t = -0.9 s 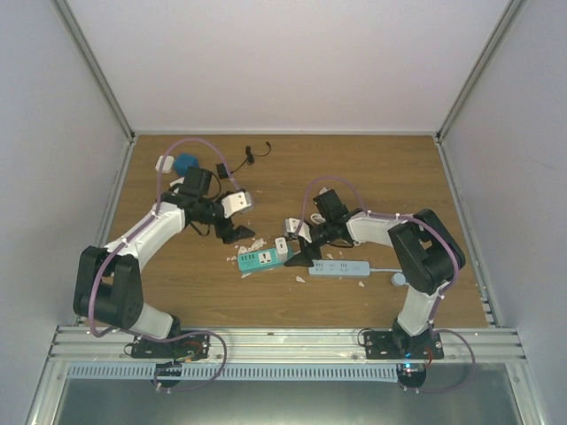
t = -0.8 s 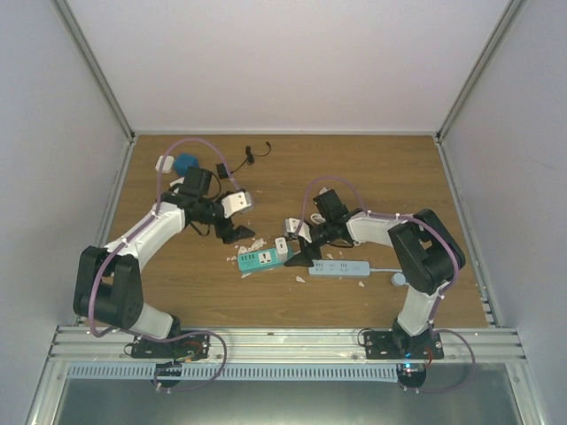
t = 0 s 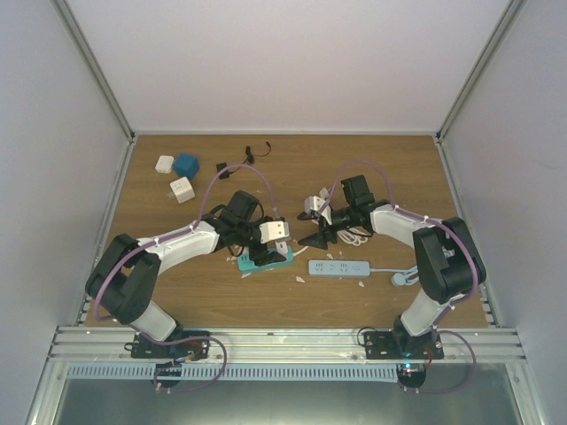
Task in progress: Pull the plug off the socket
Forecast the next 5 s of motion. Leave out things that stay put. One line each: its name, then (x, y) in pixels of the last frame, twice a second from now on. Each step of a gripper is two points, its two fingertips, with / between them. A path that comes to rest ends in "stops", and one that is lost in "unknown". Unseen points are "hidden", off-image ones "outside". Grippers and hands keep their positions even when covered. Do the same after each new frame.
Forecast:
white plug adapter: (281, 247) (281, 247) (278, 243) (258, 208) (237, 192) (226, 189) (218, 194) (219, 194) (219, 194) (219, 194) hidden
robot's left gripper: (282, 236)/(285, 260) (281, 242)/(284, 257) (282, 238)/(285, 253) (261, 200)/(267, 216) (233, 182)/(240, 197) (220, 184)/(226, 197) (212, 184)/(219, 199) (213, 180)/(222, 200) (220, 173)/(234, 198) (231, 181)/(247, 205) (235, 183)/(250, 206)
robot's right gripper: (299, 243)/(298, 219) (299, 242)/(299, 218) (300, 243)/(299, 219) (300, 243)/(299, 220) (300, 243)/(299, 220) (300, 243)/(300, 219) (300, 242)/(300, 219) (300, 242)/(300, 219) (303, 236)/(305, 212) (324, 230)/(329, 202) (334, 240)/(338, 220)

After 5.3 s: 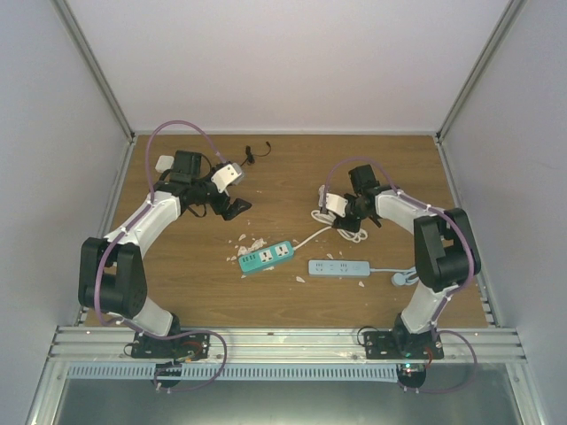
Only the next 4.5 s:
teal power strip with white cord: (266, 257) (285, 249) (307, 241) (322, 239) (334, 238) (338, 238) stops
robot's left gripper: (234, 183)/(250, 206) (235, 182)/(250, 205) (235, 183)/(250, 206) (235, 185)/(251, 207) (236, 186)/(251, 208) (237, 186)/(252, 208) (235, 172)/(250, 194) (193, 145)/(215, 159) (174, 173)/(200, 181) (172, 180)/(199, 185)
robot's right gripper: (334, 227)/(336, 215) (351, 218)/(353, 211) (374, 219)/(376, 212) (393, 224)/(395, 217) (411, 227)/(413, 220) (413, 231)/(418, 210) (393, 202)/(403, 171) (343, 178)/(358, 147) (341, 196)/(361, 168) (344, 201)/(363, 175)

